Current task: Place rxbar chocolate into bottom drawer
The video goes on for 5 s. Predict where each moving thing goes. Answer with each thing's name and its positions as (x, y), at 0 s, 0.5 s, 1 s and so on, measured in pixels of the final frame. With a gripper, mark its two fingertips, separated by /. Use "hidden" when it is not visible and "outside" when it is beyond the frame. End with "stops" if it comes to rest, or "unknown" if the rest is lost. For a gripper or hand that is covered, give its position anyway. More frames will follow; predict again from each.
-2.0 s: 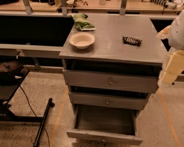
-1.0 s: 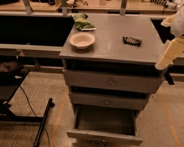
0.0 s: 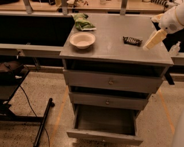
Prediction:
black rxbar chocolate bar: (132, 41) (132, 41) (132, 41) (132, 41) (132, 41) (132, 41) (132, 41) (130, 42) (128, 43) stops
white gripper with yellow fingers: (145, 49)/(152, 19) (143, 50)/(149, 22) (139, 48)/(147, 21) (133, 47)/(143, 22) (129, 47)/(141, 26) (126, 48)/(138, 31) (125, 48)/(133, 36) (125, 47)/(130, 39) (125, 46)/(129, 40) stops

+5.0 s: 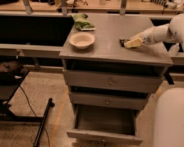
black rxbar chocolate bar: (128, 43) (128, 43) (128, 43) (128, 43) (128, 43) (128, 43) (128, 43) (127, 40) (128, 38) (128, 39) (127, 40)
white gripper with yellow fingers: (125, 46)/(129, 40) (125, 46)/(129, 40) (125, 46)/(129, 40) (125, 46)/(129, 40) (125, 46)/(129, 40) (125, 46)/(129, 40) (125, 46)/(129, 40) (125, 43)/(128, 36) (126, 40)/(129, 34) (126, 41)/(129, 35) (125, 42)/(128, 36)

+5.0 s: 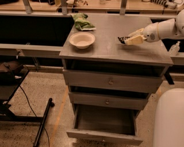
black rxbar chocolate bar: (127, 40) (133, 39) (141, 39) (139, 47) (140, 52) (141, 64) (141, 76) (134, 100) (131, 101) (126, 103) (116, 106)
white gripper with yellow fingers: (125, 42)/(128, 36) (131, 42)/(134, 35) (139, 42)/(143, 33) (137, 51)/(141, 42) (138, 55)/(142, 46) (138, 68)/(142, 58) (138, 81)/(141, 71) (132, 105)/(134, 94) (129, 106)/(131, 96) (124, 108)/(126, 98) (112, 111)/(116, 103)

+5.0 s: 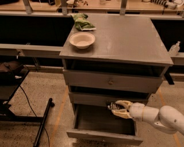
black rxbar chocolate bar: (116, 106) (114, 106) (112, 107) (114, 113) (115, 117) (114, 119) (112, 120) (112, 119) (112, 119) (113, 121) (113, 124)
white gripper with yellow fingers: (112, 111)/(116, 103) (110, 111)/(114, 103) (109, 112)/(112, 104) (110, 117)/(114, 109) (112, 121)/(115, 113) (111, 122)/(114, 116) (110, 123)/(113, 117) (110, 122)/(113, 116) (109, 121)/(112, 116) (109, 126)/(117, 114) (109, 130)/(121, 111)

